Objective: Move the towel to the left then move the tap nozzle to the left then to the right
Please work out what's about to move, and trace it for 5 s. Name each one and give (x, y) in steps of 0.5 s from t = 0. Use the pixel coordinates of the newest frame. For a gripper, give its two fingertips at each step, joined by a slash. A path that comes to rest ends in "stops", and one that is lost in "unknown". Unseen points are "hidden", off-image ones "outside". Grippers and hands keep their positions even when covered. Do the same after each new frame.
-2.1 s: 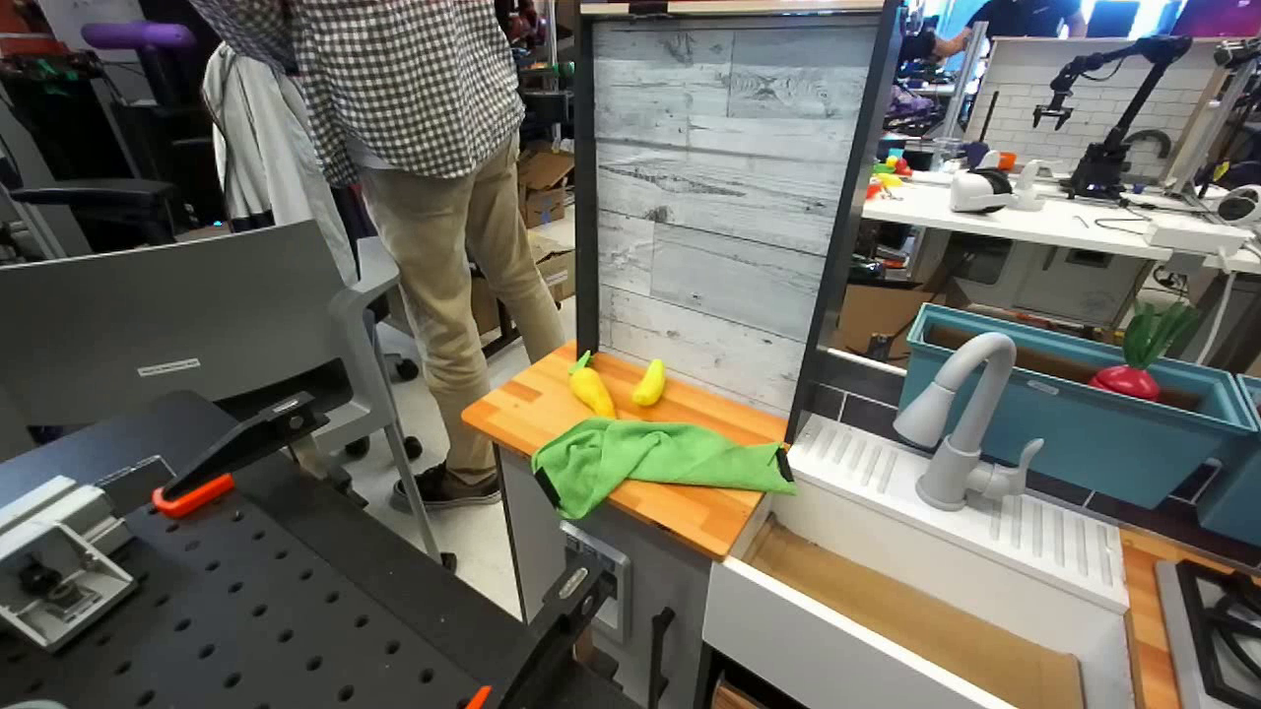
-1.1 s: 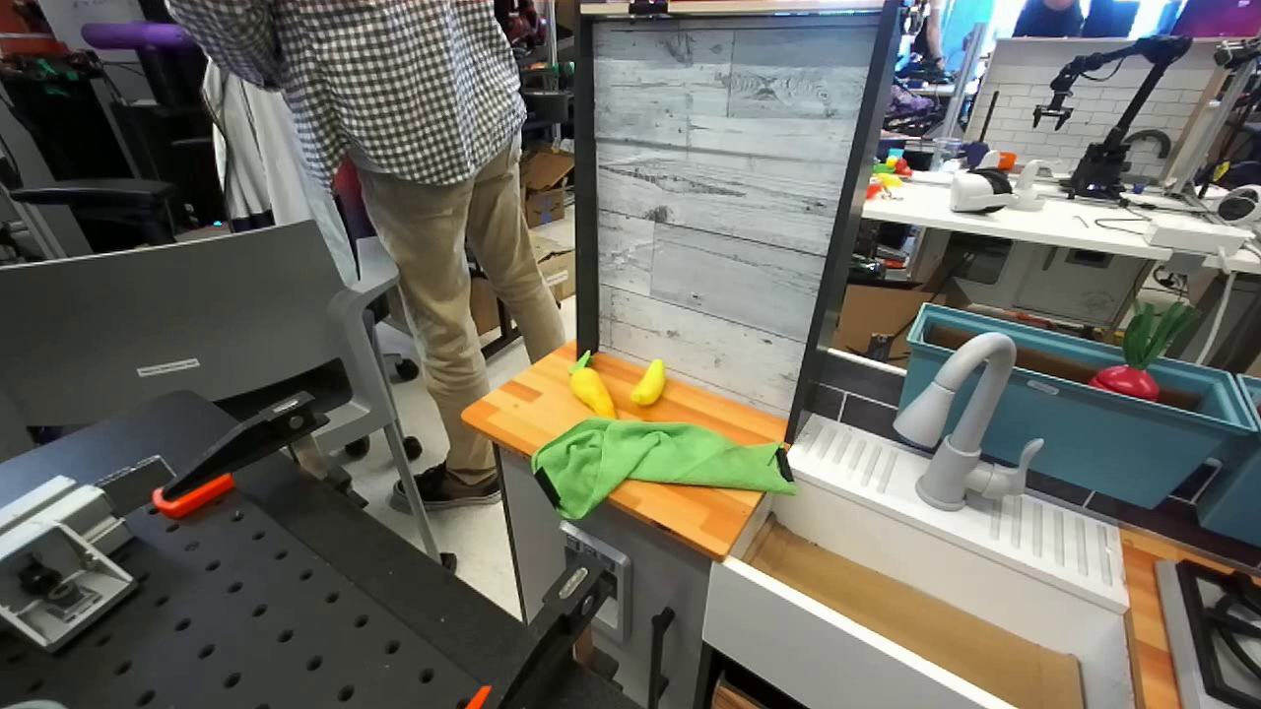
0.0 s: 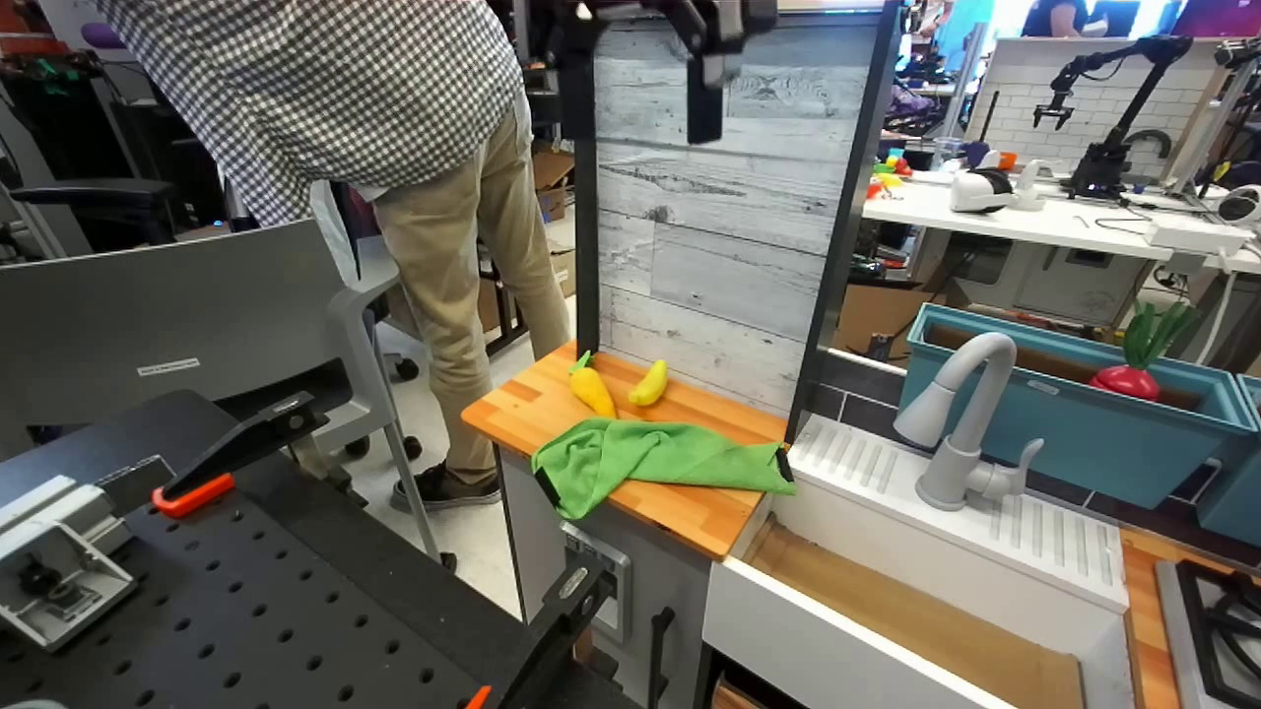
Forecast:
green towel: (652, 459) (652, 459) (652, 459) (652, 459) (652, 459) (652, 459) (652, 455) (637, 438) (623, 425) stops
yellow-orange toy carrot: (591, 386) (591, 386) (591, 386) (591, 386) (591, 386) (591, 386) (591, 386) (580, 380) (567, 372) stops
gripper: (701, 147)/(589, 143) (764, 292)/(670, 267) (756, 381)/(683, 345) (763, 433)/(699, 396) (742, 453)/(683, 419) (726, 472)/(669, 442) (729, 464)/(670, 441) (708, 441)/(652, 422) (690, 427)/(634, 412) (682, 420)/(626, 407) (685, 408)/(629, 396)

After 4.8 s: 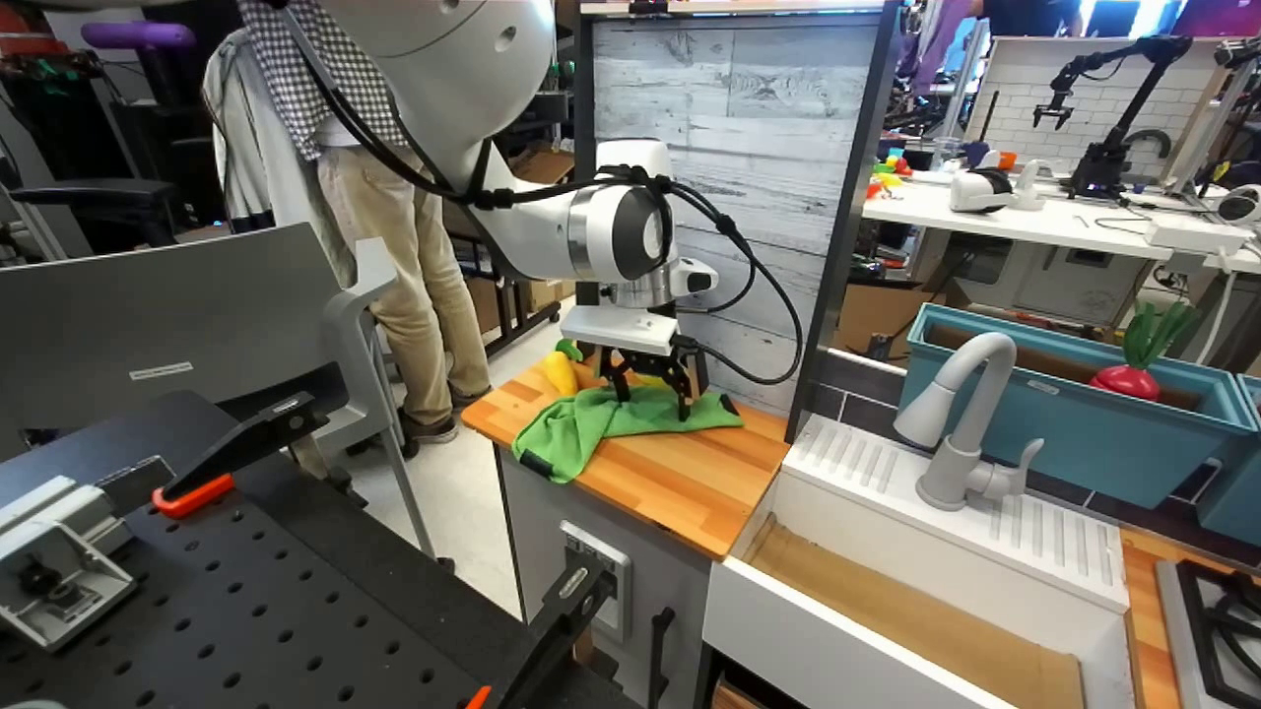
gripper: (683, 416)/(628, 404) (684, 399)/(627, 387) (698, 408)/(637, 393) (735, 453)/(662, 429) (809, 482)/(723, 443) (882, 445)/(790, 391) (955, 424)/(860, 359) (999, 413)/(907, 346) (978, 432)/(904, 371) (925, 424)/(897, 400) (924, 421)/(899, 400)

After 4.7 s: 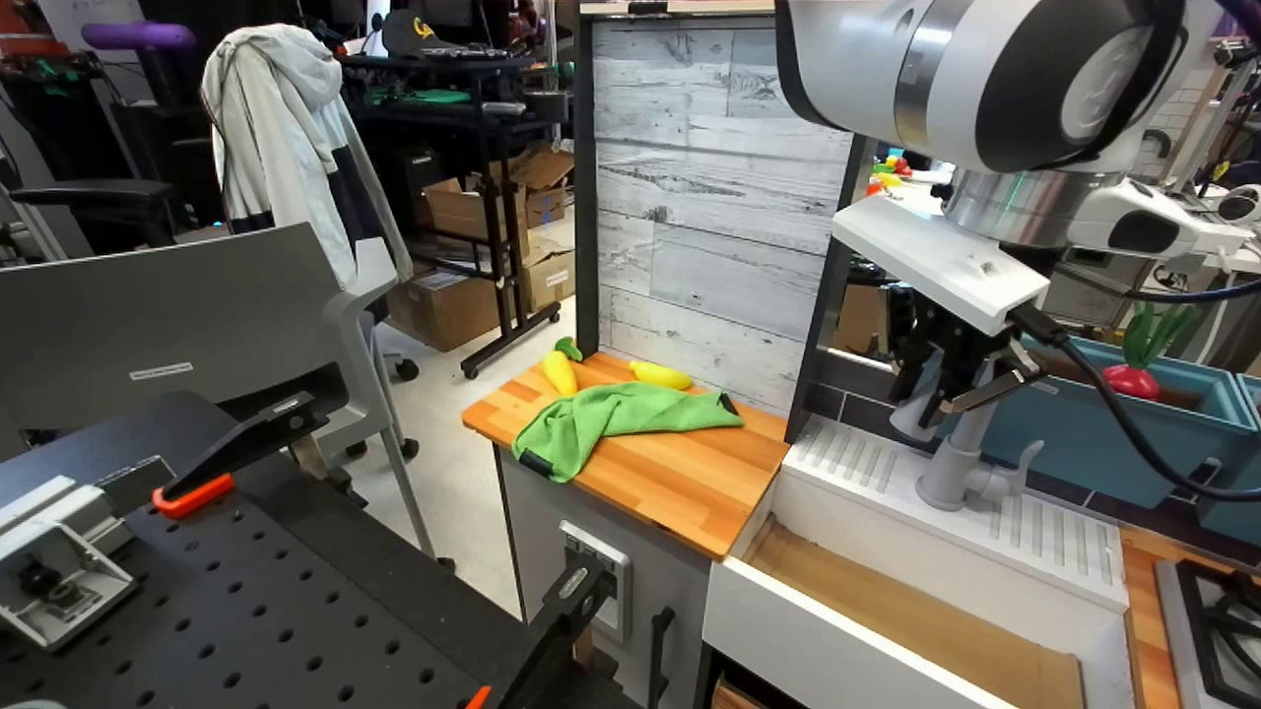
gripper: (926, 422)/(900, 401) (922, 419)/(897, 397) (899, 400)/(878, 379) (873, 343)/(856, 325) (884, 335)/(870, 320) (900, 340)/(860, 298) (922, 335)/(868, 283) (925, 335)/(868, 281) (939, 325)/(878, 267) (1014, 361)/(931, 291) (983, 374)/(906, 302)

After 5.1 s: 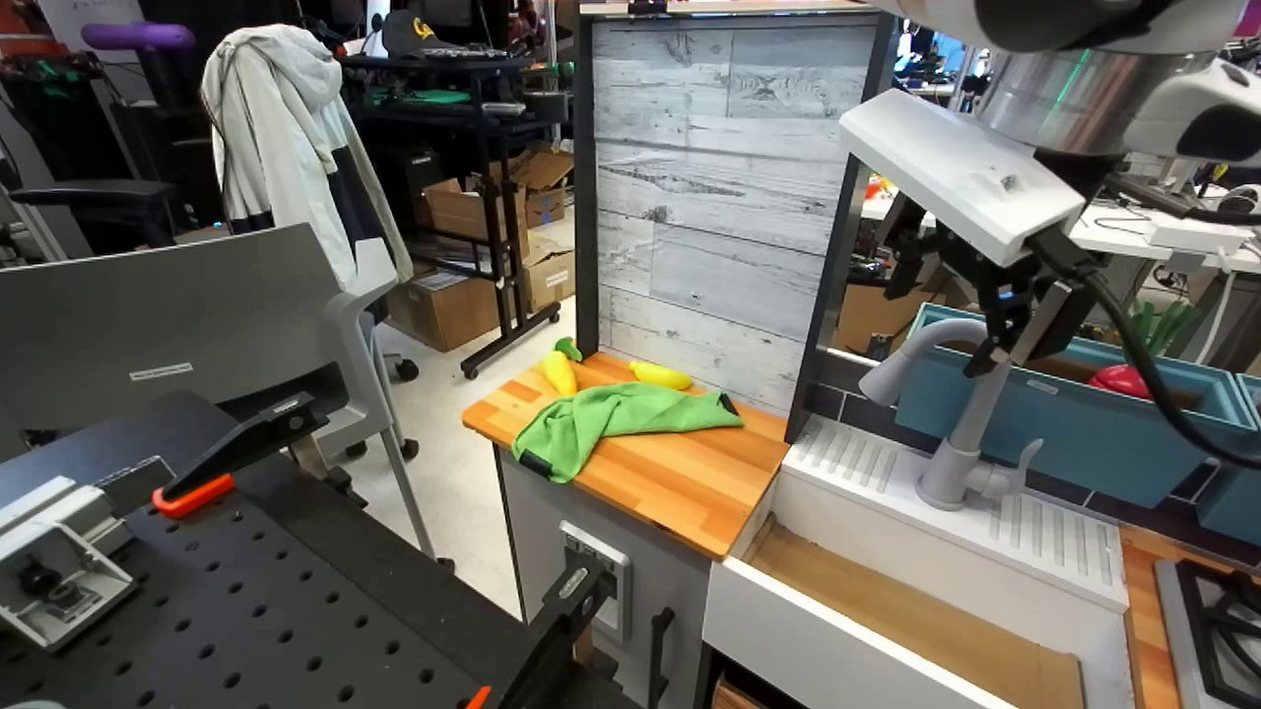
gripper: (970, 371)/(897, 300) (920, 359)/(868, 294) (944, 380)/(901, 316) (913, 382)/(888, 338) (893, 373)/(883, 356) (899, 379)/(888, 361) (903, 384)/(890, 366) (907, 389)/(893, 371) stops

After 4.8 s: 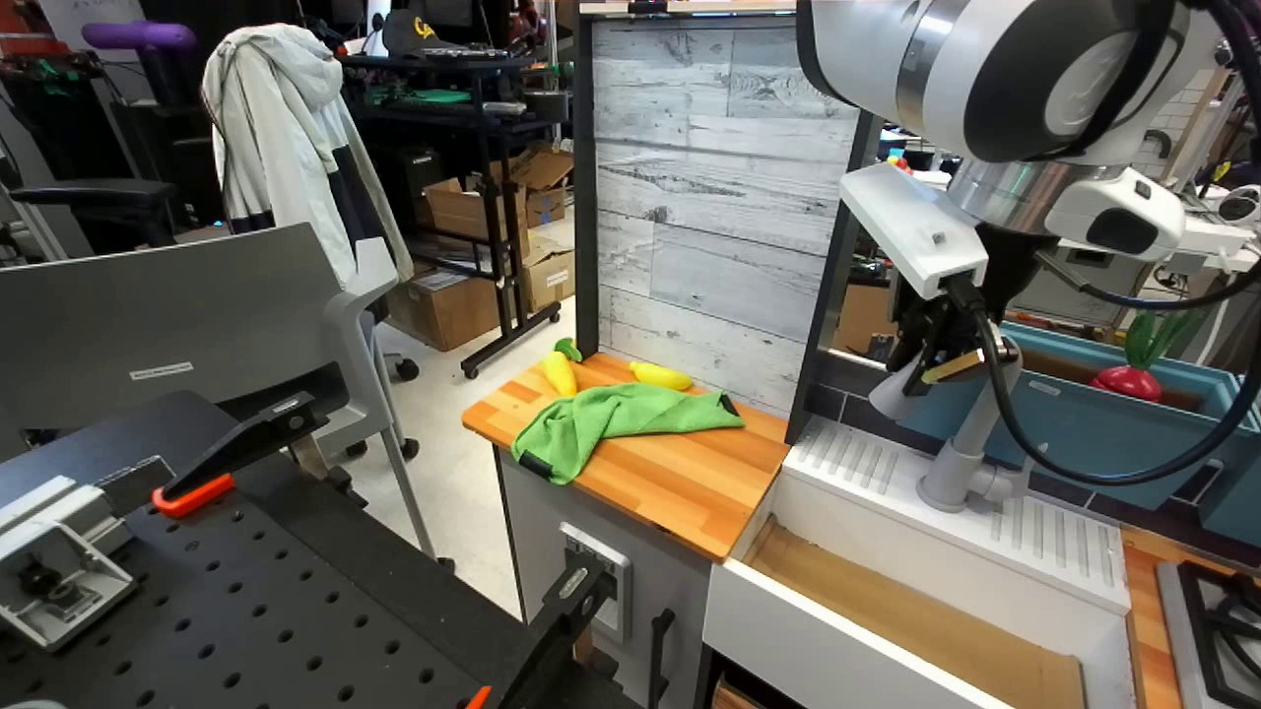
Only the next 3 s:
grey curved tap nozzle: (952, 390) (953, 391) (955, 393) (963, 400) (977, 410) stops
gripper: (912, 393)/(898, 372) (914, 393)/(900, 372) (913, 393)/(900, 372) (977, 462)/(946, 420) (1014, 498)/(952, 423) (1019, 493)/(950, 418) (1060, 478)/(968, 397)

